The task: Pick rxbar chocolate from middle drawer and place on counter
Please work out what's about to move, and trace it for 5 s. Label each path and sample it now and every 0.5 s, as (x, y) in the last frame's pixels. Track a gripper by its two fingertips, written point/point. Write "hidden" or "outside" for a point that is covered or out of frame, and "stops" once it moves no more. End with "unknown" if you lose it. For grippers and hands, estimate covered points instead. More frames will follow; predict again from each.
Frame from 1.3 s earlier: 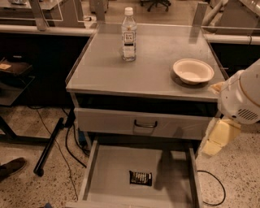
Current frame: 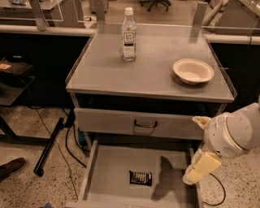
robot gripper with yellow fingers: (193, 119)/(186, 181) (182, 131)/(174, 189) (172, 139)/(164, 193) (171, 141)/(163, 196) (170, 147)/(161, 197) (169, 152)/(159, 199) (168, 154)/(156, 198) (166, 155)/(152, 197) (163, 157)/(148, 195) (166, 155)/(149, 192) (163, 155)/(147, 192)

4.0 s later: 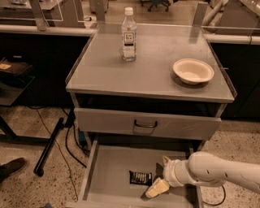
robot gripper with yellow fingers: (163, 157)/(148, 195) (166, 155)/(149, 192) (163, 155)/(147, 192) (158, 156)/(144, 193) (156, 158)/(143, 195) (153, 159)/(141, 196) (151, 161)/(140, 197) (149, 163)/(139, 198) (147, 164)/(139, 191) (146, 165)/(139, 184) (146, 166)/(140, 181)

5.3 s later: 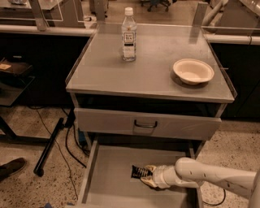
black rxbar chocolate bar: (142, 173) (141, 173) (139, 169) (141, 169) (145, 172) (148, 172) (147, 167) (146, 158) (145, 154) (145, 146) (145, 130)
robot gripper with yellow fingers: (145, 167)/(141, 178) (144, 167)/(140, 179) (143, 163)/(138, 175) (145, 163)/(139, 174) (149, 166)/(143, 178) (151, 166)/(145, 179) (151, 161)/(144, 174) (150, 152)/(143, 165) (149, 147)/(142, 161) (149, 139)/(142, 153) (149, 124)/(142, 139)

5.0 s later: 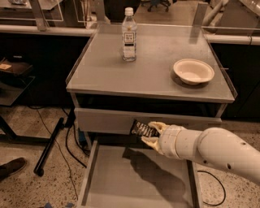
black rxbar chocolate bar: (145, 130) (145, 129) (145, 119) (146, 104) (146, 89) (138, 83) (129, 77) (120, 76) (115, 76) (114, 78) (114, 79)
robot gripper with yellow fingers: (149, 124)/(142, 139) (148, 123)/(142, 137) (149, 112)/(142, 127) (150, 96)/(143, 113) (151, 80)/(143, 98) (142, 74)/(135, 91) (132, 68)/(128, 83) (122, 66)/(119, 80) (117, 67)/(115, 80) (120, 62)/(115, 88) (122, 58)/(116, 96)

